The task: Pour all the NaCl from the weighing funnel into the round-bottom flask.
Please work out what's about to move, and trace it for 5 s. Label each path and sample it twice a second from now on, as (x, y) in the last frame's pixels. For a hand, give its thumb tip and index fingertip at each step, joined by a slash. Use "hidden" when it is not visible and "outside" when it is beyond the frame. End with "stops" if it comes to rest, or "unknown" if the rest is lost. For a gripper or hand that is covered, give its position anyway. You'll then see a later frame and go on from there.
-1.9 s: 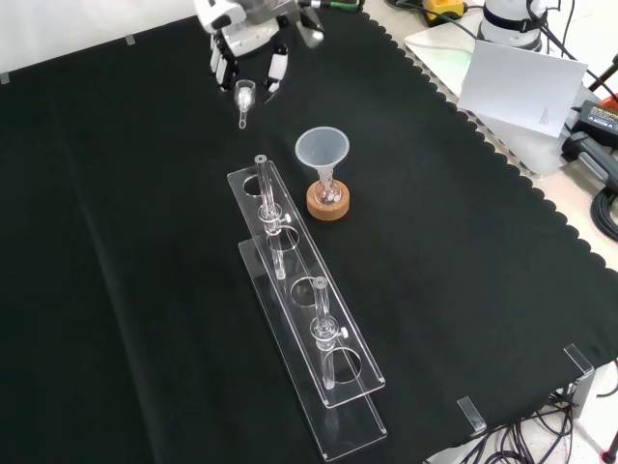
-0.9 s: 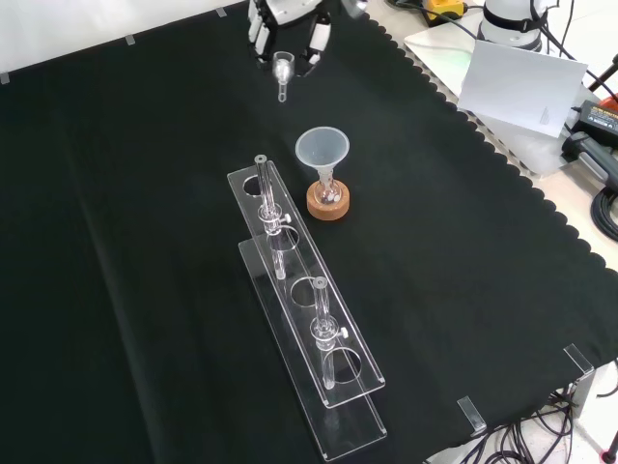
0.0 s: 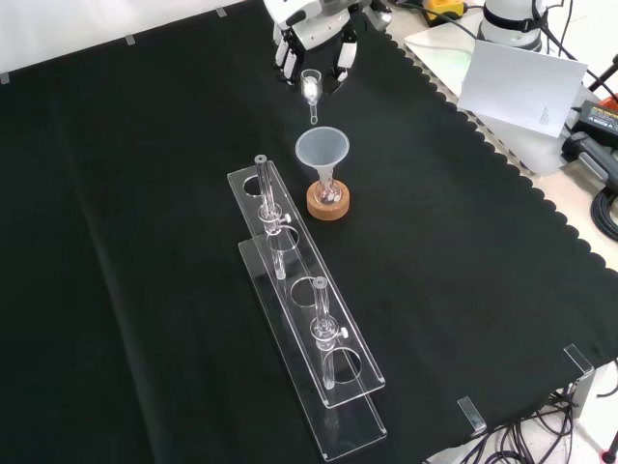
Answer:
white NaCl powder: (311, 90) (308, 93) (310, 95) (311, 97) (312, 98) (312, 97) (312, 96) (312, 99) (314, 102) stops

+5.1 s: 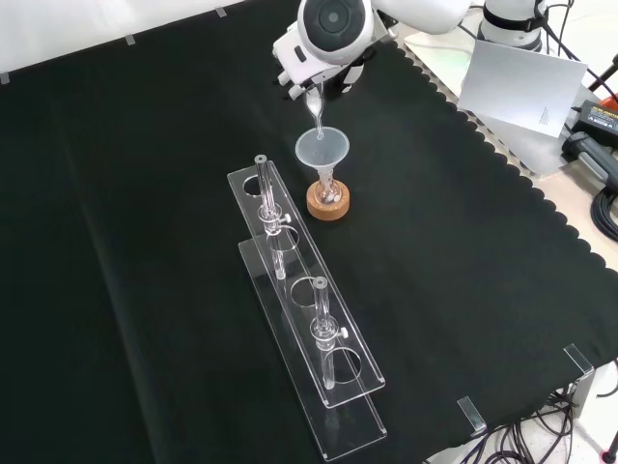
white NaCl powder: (315, 105) (315, 105) (315, 108) (317, 122) (323, 171) (327, 195) stops

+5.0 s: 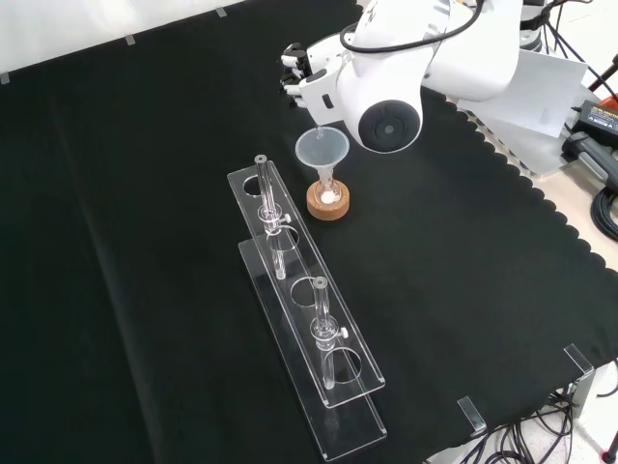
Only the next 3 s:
glass weighing funnel: (317, 100) (316, 100) (313, 99) (307, 96) (296, 78) (289, 72) (290, 74)
white robot hand: (332, 89)/(302, 92) (331, 90)/(301, 92) (328, 91)/(298, 91) (323, 90)/(293, 88) (314, 74)/(281, 71) (309, 68)/(274, 65) (309, 72)/(274, 68)

